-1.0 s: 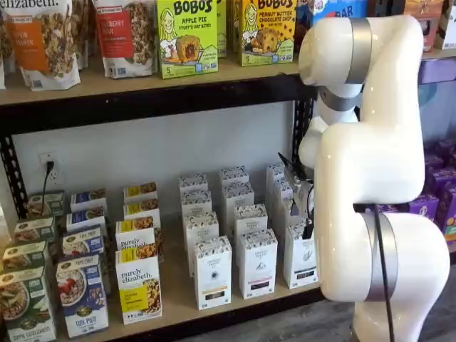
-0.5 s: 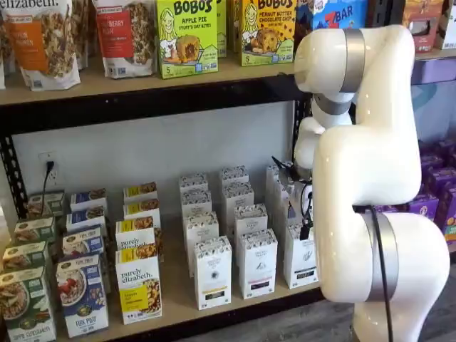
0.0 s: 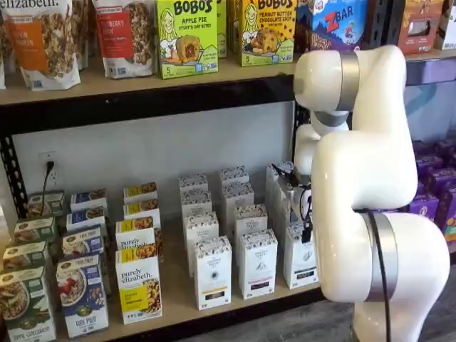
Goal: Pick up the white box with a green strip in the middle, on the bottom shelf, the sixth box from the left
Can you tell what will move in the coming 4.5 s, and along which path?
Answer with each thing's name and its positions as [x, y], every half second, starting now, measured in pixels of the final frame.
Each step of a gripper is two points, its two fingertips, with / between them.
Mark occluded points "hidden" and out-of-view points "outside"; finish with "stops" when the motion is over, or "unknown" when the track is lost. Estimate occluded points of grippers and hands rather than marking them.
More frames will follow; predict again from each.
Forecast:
white box with green strip: [301, 256] [301, 256] [301, 256] [301, 256] [301, 256] [301, 256] [302, 256] [305, 258] [307, 260] [309, 261]
robot gripper: [303, 242]/[331, 236] [302, 246]/[327, 241] [301, 250]/[324, 245] [300, 251]/[322, 246] [300, 252]/[320, 248] [300, 253]/[319, 249] [300, 253]/[320, 248] [303, 255]/[323, 251] [306, 257]/[326, 252] [308, 256]/[329, 252]

